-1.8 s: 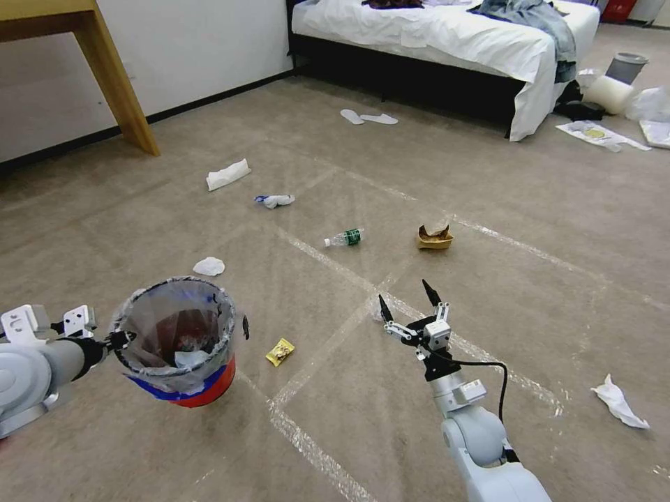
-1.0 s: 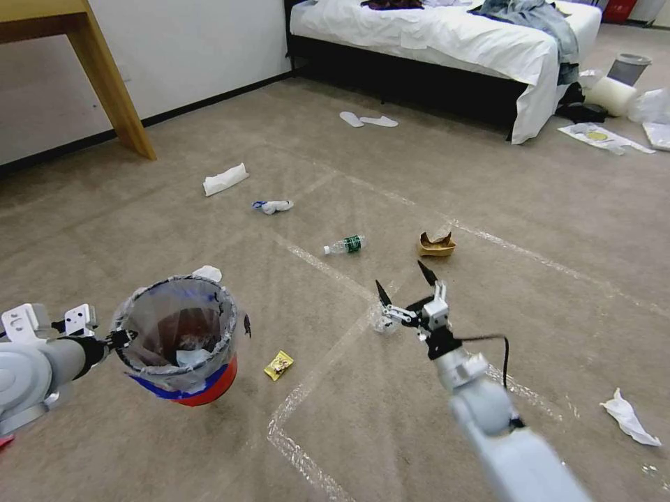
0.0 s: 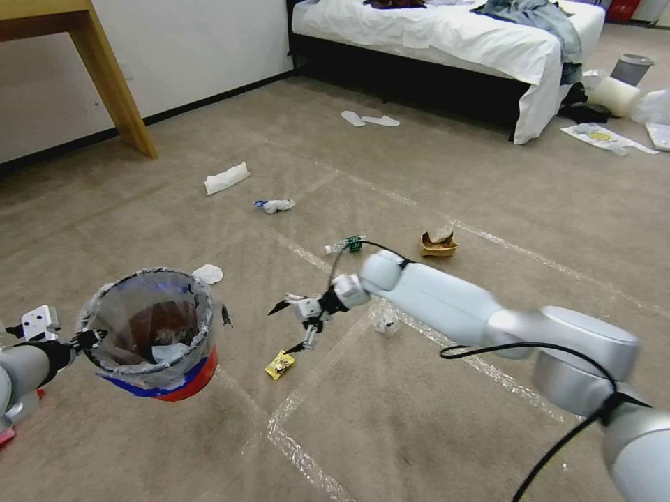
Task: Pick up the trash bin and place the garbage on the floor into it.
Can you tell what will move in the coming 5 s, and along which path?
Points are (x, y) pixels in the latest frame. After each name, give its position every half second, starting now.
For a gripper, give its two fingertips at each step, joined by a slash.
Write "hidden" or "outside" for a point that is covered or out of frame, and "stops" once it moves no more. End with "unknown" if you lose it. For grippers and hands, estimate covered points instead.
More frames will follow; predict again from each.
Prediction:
robot's right gripper: (271, 314)/(287, 352) (263, 326)/(286, 357) (289, 337)/(312, 365) (289, 341)/(308, 371) (284, 346)/(298, 379) (286, 345)/(296, 378) (281, 352)/(288, 387) (278, 349)/(278, 384) (282, 346)/(272, 380) (288, 349)/(275, 381) (288, 354)/(270, 384)

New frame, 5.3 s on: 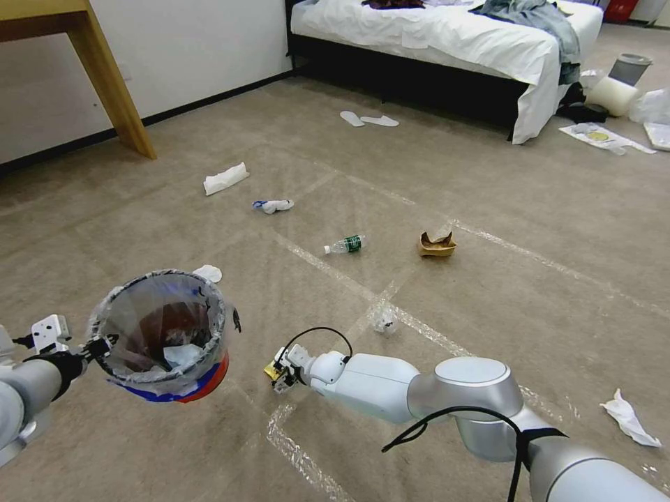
red trash bin with liner: (160, 337) (162, 338) (163, 338) (161, 338) (161, 338) (162, 338) (173, 339) (177, 334) (182, 330) (186, 327) (187, 328)
yellow snack wrapper: (278, 365) (278, 365) (278, 364) (280, 361) (270, 338) (246, 290) (259, 197) (244, 203) (229, 210) (211, 232) (188, 284)
robot's left gripper: (116, 338)/(116, 337) (118, 338)/(118, 338) (119, 338)/(119, 338) (116, 338)/(116, 338) (117, 337)/(117, 337) (118, 338)/(118, 338) (131, 337)/(132, 337) (142, 331)/(143, 331) (143, 324)/(144, 324) stops
robot's right gripper: (292, 353)/(272, 381) (293, 355)/(271, 381) (287, 358)/(272, 374) (286, 368)/(284, 370) (278, 355)/(277, 355) (246, 292)/(245, 292) (264, 190)/(264, 190) (288, 110)/(288, 110) (248, 167)/(248, 167) (222, 249)/(222, 249) (194, 300)/(194, 300)

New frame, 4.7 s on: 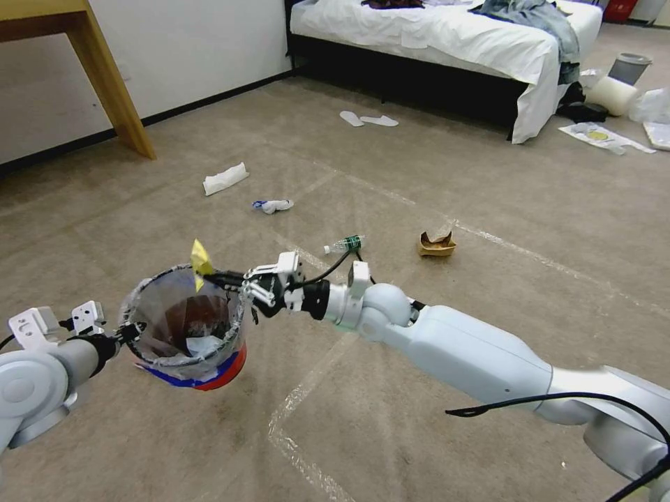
red trash bin with liner: (186, 327) (187, 328) (187, 327) (187, 328) (186, 328) (184, 327) (181, 327) (178, 327) (175, 328) (172, 330) (170, 331)
yellow snack wrapper: (201, 265) (179, 297) (161, 302) (167, 292) (186, 316) (201, 345) (198, 344) (196, 343) (194, 344) stops
robot's left gripper: (144, 325)/(144, 325) (146, 326)/(146, 326) (146, 325)/(147, 325) (145, 327)/(146, 327) (145, 327)/(145, 327) (144, 325)/(144, 325) (144, 324)/(145, 324) (137, 325)/(138, 325) (139, 329)/(140, 329) (129, 329)/(129, 329) (125, 333)/(125, 333)
robot's right gripper: (214, 272)/(214, 273) (187, 313)/(187, 313) (174, 312)/(173, 312) (178, 300)/(178, 300) (185, 292)/(182, 297) (194, 282)/(184, 315) (200, 255)/(181, 304) (311, 122)/(270, 141) (428, 164)/(386, 173) (490, 215)/(442, 220) (515, 261)/(463, 264)

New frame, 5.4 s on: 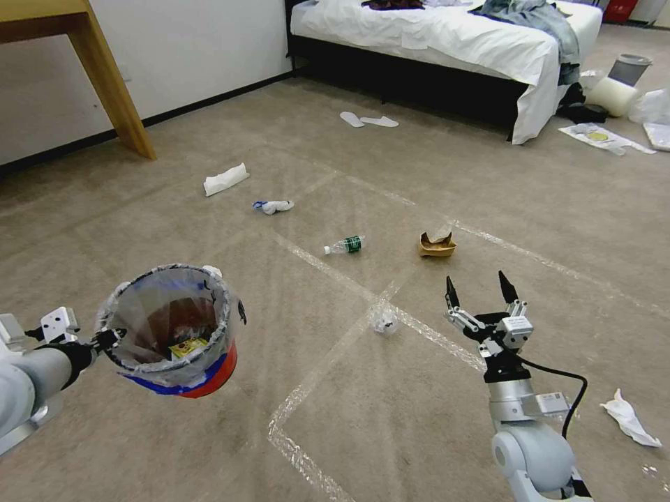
red trash bin with liner: (169, 332) (164, 330) (162, 332) (164, 333) (164, 332) (163, 332) (165, 333) (165, 334) (170, 335) (175, 341) (177, 347)
yellow snack wrapper: (188, 348) (185, 347) (183, 348) (185, 349) (185, 349) (184, 348) (185, 350) (186, 350) (189, 352) (193, 357) (195, 363)
crumpled clear plastic: (384, 319) (385, 321) (385, 330) (388, 341) (390, 356) (393, 371) (397, 395) (400, 421) (402, 432) stops
robot's left gripper: (124, 332)/(124, 332) (119, 333)/(120, 332) (116, 335)/(116, 335) (119, 335)/(119, 335) (120, 335)/(120, 335) (118, 335)/(118, 335) (119, 337)/(119, 337) (119, 338)/(119, 338) (124, 341)/(125, 341) (132, 347)/(132, 347) (132, 350)/(132, 349)
robot's right gripper: (502, 275)/(450, 279) (492, 281)/(441, 288) (491, 281)/(439, 288) (488, 280)/(437, 288) (483, 280)/(433, 289) (479, 281)/(429, 290) (479, 281)/(429, 290) (476, 281)/(426, 291) (476, 274)/(428, 288) (444, 265)/(415, 294) (423, 356)/(434, 401)

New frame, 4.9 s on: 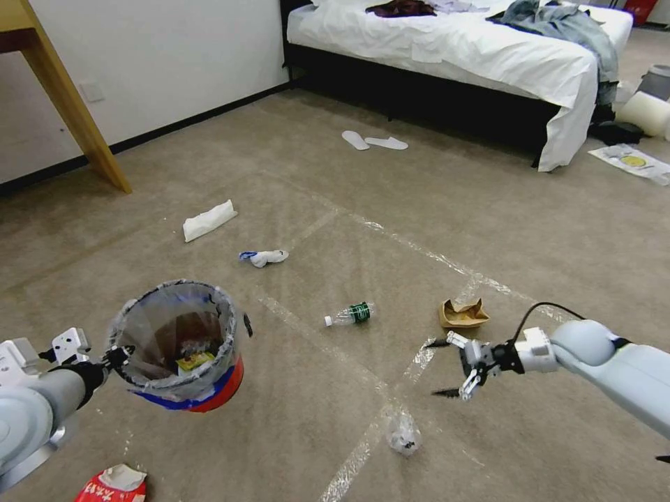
red trash bin with liner: (178, 346) (174, 351) (176, 357) (174, 355) (174, 355) (175, 355) (176, 352) (177, 347) (184, 343) (196, 341) (204, 339)
yellow snack wrapper: (196, 362) (193, 366) (194, 371) (192, 370) (192, 370) (193, 370) (194, 368) (196, 362) (202, 359) (213, 357) (221, 355)
crumpled clear plastic: (402, 432) (402, 432) (402, 432) (401, 431) (399, 429) (393, 420) (381, 401) (364, 290) (324, 214) (281, 217) (234, 241)
robot's left gripper: (131, 348)/(132, 348) (129, 354)/(129, 354) (130, 359)/(130, 359) (130, 359)/(131, 358) (129, 359)/(129, 359) (130, 358)/(130, 357) (132, 355)/(132, 355) (131, 351)/(131, 350) (142, 346)/(142, 346) (162, 340)/(162, 339) (162, 339)/(163, 339)
robot's right gripper: (432, 335)/(435, 379) (413, 392)/(432, 435) (406, 410)/(428, 452) (406, 417)/(428, 460) (394, 412)/(413, 452) (387, 409)/(401, 442) (388, 417)/(390, 422) (363, 286)/(363, 286) (316, 214)/(316, 214) (287, 219)/(287, 220) (230, 260)/(230, 260)

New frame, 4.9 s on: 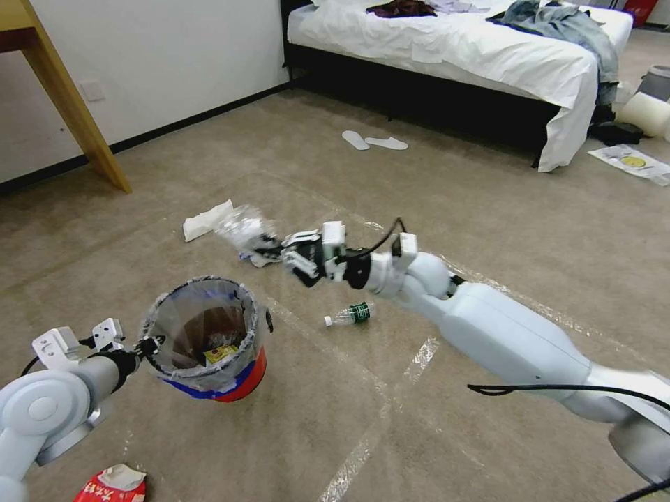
crumpled clear plastic: (246, 231) (187, 281) (179, 305) (181, 304) (185, 300) (198, 291) (202, 294) (185, 312) (184, 317) (207, 304) (210, 336)
robot's right gripper: (243, 248)/(243, 248) (188, 300)/(188, 300) (183, 318)/(183, 318) (181, 314)/(181, 314) (190, 300)/(190, 326) (205, 285)/(205, 341) (206, 296)/(209, 354) (186, 325)/(202, 384) (181, 317)/(207, 372) (208, 302)/(241, 346) (202, 302)/(244, 337)

